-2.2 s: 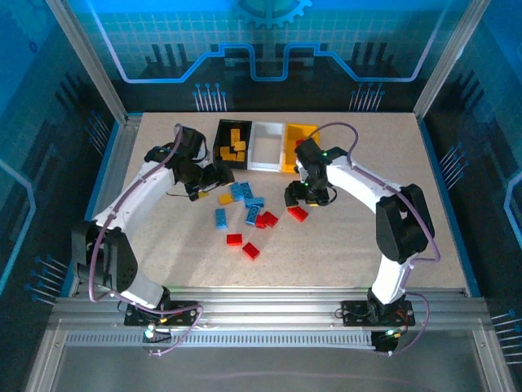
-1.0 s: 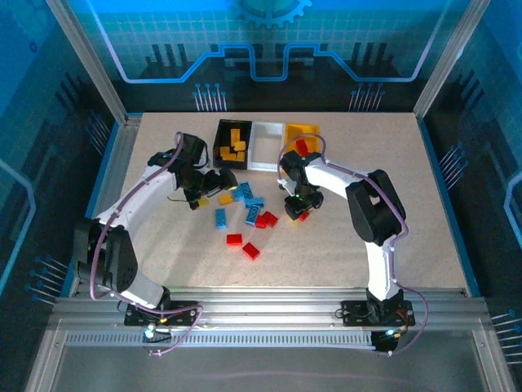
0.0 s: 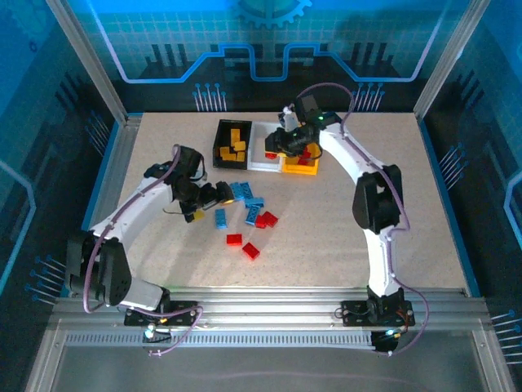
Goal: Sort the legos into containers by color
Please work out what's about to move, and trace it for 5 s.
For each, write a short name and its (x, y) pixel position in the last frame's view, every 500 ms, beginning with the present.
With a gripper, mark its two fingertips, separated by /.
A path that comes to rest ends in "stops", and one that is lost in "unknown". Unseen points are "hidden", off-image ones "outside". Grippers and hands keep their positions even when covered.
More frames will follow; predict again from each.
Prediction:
black bin: (232, 145) (232, 145) (236, 148) (240, 151) (244, 155) (248, 165) (250, 171) stops
white bin: (267, 146) (267, 146) (270, 149) (275, 154) (279, 158) (284, 167) (286, 172) stops
yellow bin: (301, 149) (301, 149) (305, 152) (310, 155) (315, 159) (320, 168) (324, 173) stops
red lego brick: (272, 153) (272, 149) hidden hidden hidden hidden (285, 170) stops
blue lego brick: (237, 192) (237, 192) (237, 192) (237, 192) (237, 192) (235, 201) (234, 206) stops
blue lego brick: (245, 191) (245, 191) (245, 191) (245, 191) (245, 191) (244, 201) (243, 207) stops
robot's left gripper: (205, 215)/(230, 201) (198, 222)/(224, 208) (194, 225)/(221, 212) (197, 226)/(223, 213) (198, 228)/(224, 214) (200, 228)/(226, 214) (199, 232)/(224, 217) (198, 234)/(223, 219) (198, 235)/(223, 220) stops
robot's right gripper: (265, 150)/(273, 153) (258, 143)/(268, 148) (258, 135)/(271, 137) (259, 147)/(270, 146) (270, 161)/(282, 159) (275, 178)/(287, 175) (281, 165)/(290, 162) (281, 169)/(291, 165) (283, 170)/(291, 166) (283, 174)/(290, 170) (284, 175)/(289, 172)

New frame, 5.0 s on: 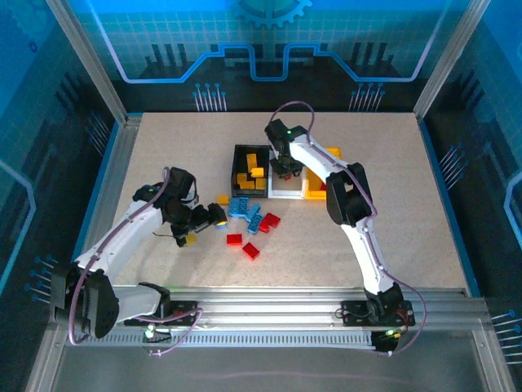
red lego brick: (286, 172) (301, 165) (321, 170) (329, 176) (328, 176) (328, 176) (328, 176) hidden hidden hidden (329, 176)
red lego brick: (251, 251) (251, 251) (251, 251) (251, 251) hidden hidden hidden hidden hidden hidden (319, 183)
robot's left gripper: (197, 239)/(223, 224) (199, 234)/(224, 220) (206, 230)/(232, 218) (210, 234)/(236, 222) (197, 239)/(222, 223) (189, 239)/(211, 220) (188, 241)/(210, 222) (201, 237)/(229, 229) (203, 232)/(231, 225) (185, 238)/(207, 219) (185, 241)/(204, 219)
robot's right gripper: (284, 174)/(289, 172) (286, 156)/(293, 155) (332, 178)/(338, 178) (322, 175)/(337, 175) (262, 231)/(277, 220) (250, 264)/(264, 249) (252, 255)/(259, 248) (289, 203)/(297, 201) (316, 184)/(331, 185) (256, 238)/(264, 221) (233, 252)/(234, 231)

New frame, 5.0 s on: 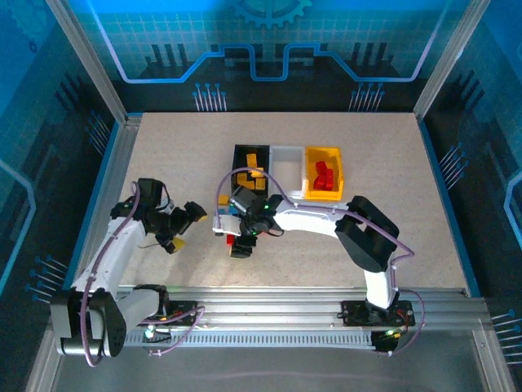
red lego brick: (234, 239) (259, 211) (284, 183) (313, 170) (318, 172) (318, 172) (318, 172) (318, 172) hidden (318, 172) hidden
red lego brick: hidden hidden (272, 220) (272, 220) (272, 220) (272, 220) (274, 221) (281, 217) (300, 198) (325, 177) hidden
blue lego brick: (221, 218) (221, 218) (221, 218) (221, 218) (222, 217) (220, 217) (217, 224) (225, 201) (245, 174) (282, 170) (284, 174)
robot's left gripper: (185, 241)/(204, 219) (186, 245)/(205, 222) (189, 236)/(212, 220) (200, 225)/(222, 219) (204, 221)/(225, 218) (215, 219)/(228, 217) (214, 225)/(222, 224) (214, 205)/(221, 203) (243, 173)/(250, 171) (275, 169)/(288, 166) (269, 169)/(290, 163)
robot's right gripper: (233, 252)/(233, 231) (235, 248)/(235, 239) (257, 203)/(260, 197) (311, 179)/(317, 177) (314, 171)/(327, 170) (277, 221)/(290, 210) (279, 232)/(290, 219) (277, 227)/(283, 219) (303, 205)/(310, 201) (323, 185)/(332, 185) (308, 179)/(324, 176)

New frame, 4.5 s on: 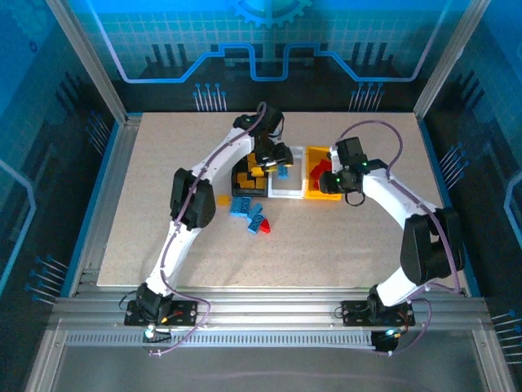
red lego brick: (264, 226) (264, 226) hidden hidden hidden (324, 171) hidden hidden hidden hidden (326, 167)
blue lego brick: (256, 224) (256, 224) (256, 224) (255, 224) (255, 224) (255, 224) (259, 218) (272, 191) (283, 166) (284, 160) (284, 160)
blue lego brick: (236, 206) (236, 206) (236, 206) (236, 206) hidden (231, 206) (223, 204) stops
blue lego brick: (245, 207) (245, 207) (245, 207) (245, 207) hidden hidden hidden hidden (237, 198) stops
blue lego brick: (254, 212) (254, 212) (254, 212) (254, 212) (254, 212) hidden hidden hidden (251, 197) (251, 197) hidden
robot's left gripper: (275, 169)/(288, 166) (270, 169)/(290, 163) (208, 211)/(232, 203) (205, 219)/(228, 210) (238, 221)/(258, 221) (248, 224)/(262, 225) (253, 223)/(261, 223) (266, 181)/(276, 180) (273, 163)/(290, 162) (242, 152)/(262, 147) (208, 204)/(227, 202)
robot's right gripper: (324, 185)/(332, 185) (309, 179)/(325, 176) (264, 231)/(276, 219) (265, 228)/(270, 223) (301, 195)/(306, 193) (320, 172)/(326, 171) (316, 175)/(330, 174) (319, 172)/(337, 172) (293, 193)/(311, 187) (280, 196)/(298, 192) (244, 202)/(261, 197)

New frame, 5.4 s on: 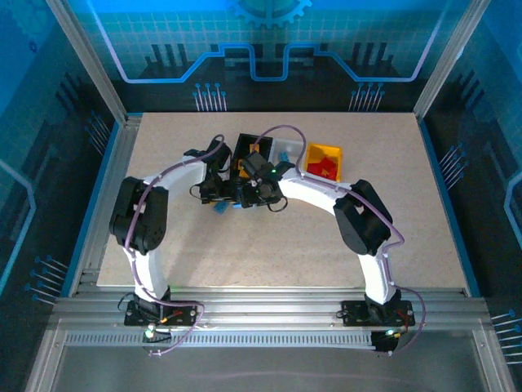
blue lego brick: (223, 204) (223, 204) (220, 209) (218, 215) (214, 223) (219, 196) (245, 177) (275, 163) (291, 172) stops
blue lego brick: hidden (251, 197) (251, 197) (251, 197) (251, 195) hidden hidden hidden (285, 167) stops
robot's left gripper: (215, 202)/(232, 201) (218, 200)/(231, 199) (213, 209)/(232, 208) (214, 216)/(224, 216) (210, 227)/(219, 226) (213, 199)/(223, 197) (261, 163)/(270, 162) (269, 160)/(286, 157) (200, 181)/(221, 174) (179, 206)/(200, 195) (177, 209)/(199, 198)
robot's right gripper: (247, 202)/(263, 199) (249, 201)/(264, 198) (245, 196)/(261, 194) (248, 195)/(264, 193) (245, 193)/(262, 191) (270, 210)/(276, 209) (292, 199)/(298, 199) (294, 170)/(300, 170) (261, 163)/(277, 160) (226, 200)/(243, 192) (233, 203)/(244, 198)

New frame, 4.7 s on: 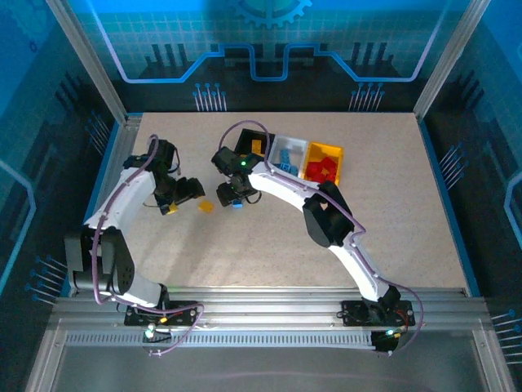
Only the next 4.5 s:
blue lego brick: (237, 198) (239, 198) hidden hidden (285, 170) stops
blue lego brick: (285, 167) (285, 167) hidden hidden hidden hidden hidden hidden hidden (289, 158)
robot's left gripper: (178, 208)/(199, 197) (177, 209)/(200, 198) (180, 209)/(204, 197) (188, 210)/(213, 196) (191, 211)/(215, 197) (192, 213)/(216, 197) (194, 214)/(218, 198) (199, 215)/(223, 200) (196, 209)/(221, 199) (195, 201)/(219, 197)
robot's right gripper: (227, 200)/(243, 193) (236, 202)/(243, 199) (245, 182)/(253, 179) (277, 157)/(285, 157) (276, 157)/(284, 157) (276, 156)/(284, 156) (278, 157)/(292, 158) (286, 158)/(301, 159) (286, 187)/(301, 186) (284, 198)/(300, 198)

